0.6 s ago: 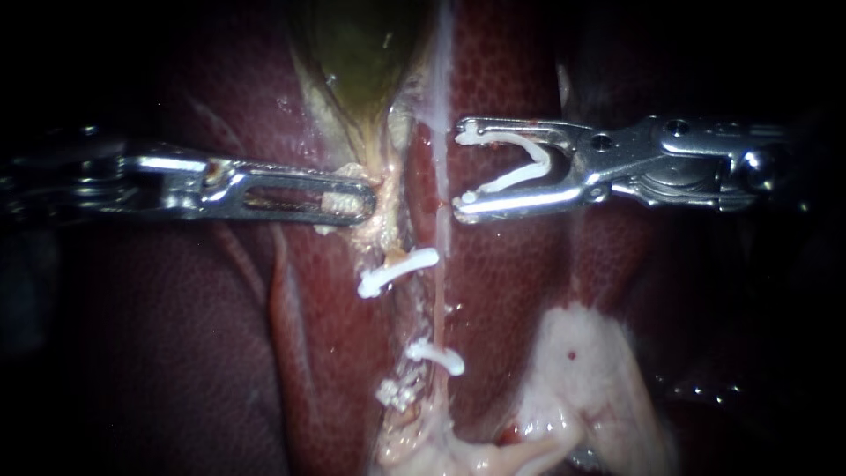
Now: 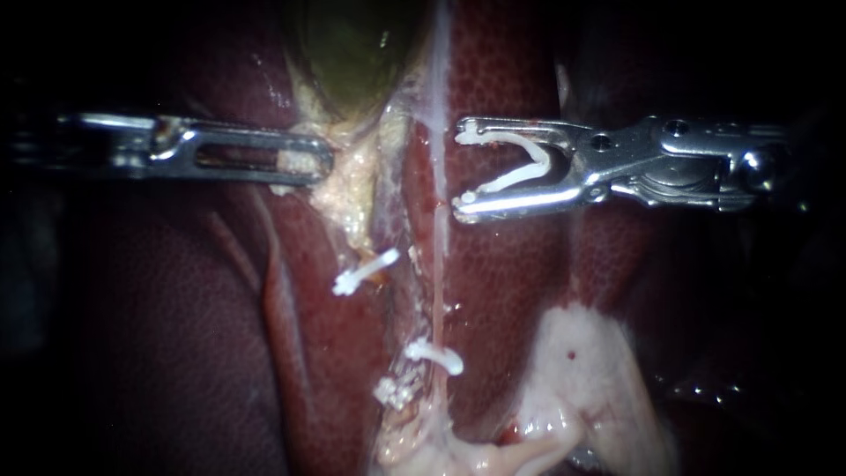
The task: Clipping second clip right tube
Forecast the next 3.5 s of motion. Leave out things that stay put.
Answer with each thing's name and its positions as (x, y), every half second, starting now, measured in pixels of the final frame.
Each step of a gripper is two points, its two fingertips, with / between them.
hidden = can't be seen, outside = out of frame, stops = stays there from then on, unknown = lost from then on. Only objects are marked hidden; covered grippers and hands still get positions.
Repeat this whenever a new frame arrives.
white surgical clip: (506, 165) (506, 168) (505, 171) (491, 227) (482, 285) (469, 314) (445, 331) (431, 340)
gallbladder with clipped duct: (356, 115) (347, 110) (338, 106) stops
left gripper: (333, 157)/(330, 168) (307, 138)/(305, 148) (282, 118)/(279, 128) stops
right gripper: (460, 127)/(455, 212) (459, 130)/(455, 215) (459, 132)/(455, 218) (452, 192)/(446, 271) (446, 252)/(443, 327) (435, 282)/(432, 353) (413, 301)/(408, 371) (397, 314)/(397, 377)

